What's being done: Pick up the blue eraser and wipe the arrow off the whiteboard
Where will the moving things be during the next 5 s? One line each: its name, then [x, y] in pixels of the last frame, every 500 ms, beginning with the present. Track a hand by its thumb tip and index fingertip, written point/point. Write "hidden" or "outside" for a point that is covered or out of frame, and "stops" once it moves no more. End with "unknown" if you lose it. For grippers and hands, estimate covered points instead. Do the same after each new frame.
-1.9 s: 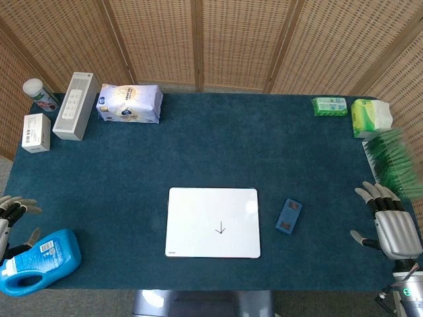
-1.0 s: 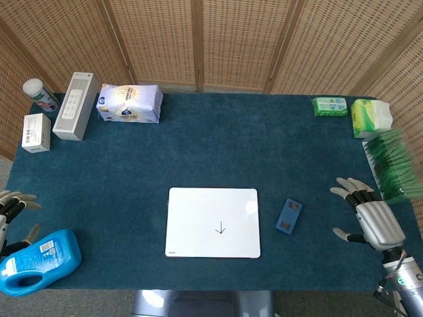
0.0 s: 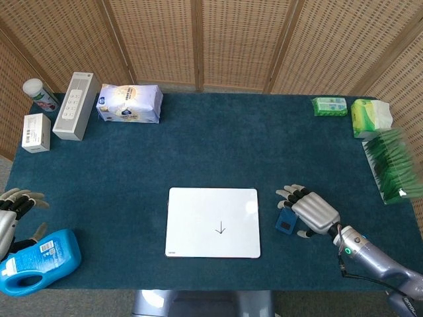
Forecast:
right hand: [297, 233]/[279, 207] [300, 233]/[279, 209] [298, 232]/[277, 210] [297, 229]/[276, 209] [299, 227]/[279, 208] [300, 227]/[280, 208] [300, 227]/[281, 208] [301, 227]/[282, 209] [300, 227]/[284, 210] [298, 227]/[284, 210] [292, 227]/[279, 209]

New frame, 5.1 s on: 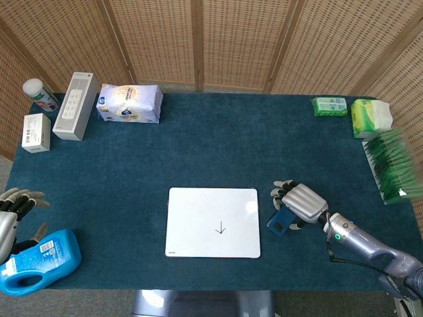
blue eraser: [284, 219] [268, 226] [251, 235] [234, 235] [225, 232] [219, 232] [216, 231] [214, 231] [216, 231] [215, 233] [212, 234]
left hand: [46, 223]/[50, 206] [46, 217]/[49, 199] [43, 215]/[47, 198] [40, 215]/[44, 197] [41, 216]/[45, 198] [39, 216]/[42, 198] [37, 217]/[41, 199] [36, 218]/[40, 200] [35, 218]/[39, 200] stops
right hand: [290, 227]/[278, 209] [275, 235]/[264, 215] [259, 244]/[247, 224] [241, 242]/[229, 224] [233, 239]/[220, 222] [228, 239]/[215, 222] [224, 238]/[211, 221] [221, 237]/[209, 221] [223, 237]/[212, 220] [223, 240]/[211, 223] [219, 240]/[208, 225]

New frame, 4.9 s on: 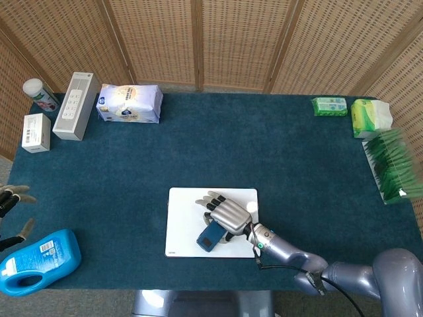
blue eraser: [212, 235] [212, 232] [223, 229] [228, 223] [228, 222] [236, 223] [244, 216] [248, 211] [248, 218] [242, 227] [237, 235]
small whiteboard: [213, 223] [213, 223] [222, 221] [227, 220] stops
right hand: [219, 241]/[208, 225] [218, 238]/[208, 222] [230, 235]/[220, 219] [235, 229]/[224, 213] [234, 228]/[224, 212] [243, 229]/[232, 213] [251, 222]/[241, 206] [254, 218]/[245, 201] [255, 224]/[245, 208] [249, 234]/[239, 217] [245, 242]/[234, 225]

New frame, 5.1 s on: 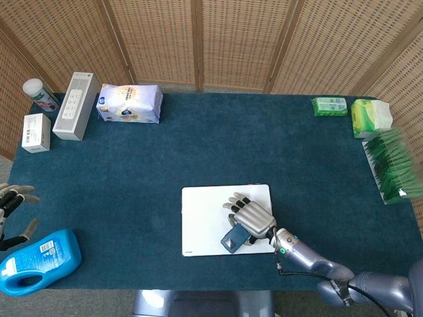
blue eraser: [237, 237] [239, 228] [243, 221] [243, 230] [239, 232] [237, 227] [226, 234] [224, 234] [235, 228] [250, 225] [255, 223]
small whiteboard: [228, 220] [228, 218] [228, 218] [228, 219] [228, 220] [228, 220] [228, 220] [229, 220] [234, 218] [244, 216] [244, 216]
left hand: [36, 219]/[40, 201] [34, 220]/[38, 201] [34, 220]/[38, 201] [38, 219]/[42, 200] [38, 219]/[43, 200] [42, 219]/[46, 200] [42, 220]/[46, 201] [37, 221]/[41, 202] [39, 220]/[43, 202] [45, 219]/[49, 200] [45, 219]/[49, 200]
right hand: [244, 243]/[233, 227] [246, 234]/[236, 218] [249, 227]/[239, 211] [251, 236]/[240, 220] [247, 238]/[236, 221] [245, 234]/[234, 216] [233, 241]/[222, 223] [231, 240]/[221, 223] [241, 235]/[232, 218] [256, 232]/[248, 214] [261, 231]/[253, 213]

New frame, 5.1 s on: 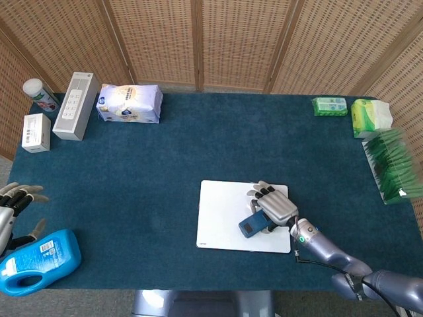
blue eraser: [256, 223] [247, 226] [243, 228] [246, 225] [246, 228] [233, 236] [243, 220] [268, 207] [282, 206] [285, 205] [279, 201]
small whiteboard: [244, 216] [244, 216] [244, 216] [243, 216] [238, 219] [225, 228] stops
left hand: [45, 219]/[49, 200] [44, 221]/[48, 201] [42, 222]/[46, 202] [42, 222]/[46, 202] [43, 221]/[47, 202] [41, 222]/[45, 202] [45, 222]/[49, 203] [51, 221]/[56, 202] [53, 222]/[58, 203] [55, 223]/[60, 204] [56, 223]/[61, 204]
right hand: [262, 230]/[254, 213] [254, 233]/[245, 215] [249, 234]/[239, 217] [253, 231]/[243, 214] [252, 234]/[243, 217] [240, 242]/[230, 224] [250, 228]/[241, 209] [272, 216]/[266, 195] [284, 216]/[281, 195] [288, 215]/[285, 191] [290, 209]/[280, 168]

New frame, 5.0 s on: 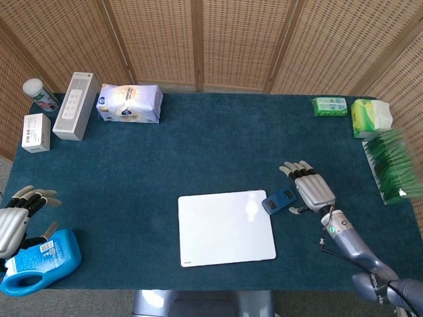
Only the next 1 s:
left hand: [56, 223]/[61, 204] [46, 223]/[50, 203] [39, 230]/[40, 209]
right hand: [290, 209]/[280, 168] [311, 203]/[309, 159] [347, 219]/[351, 182]

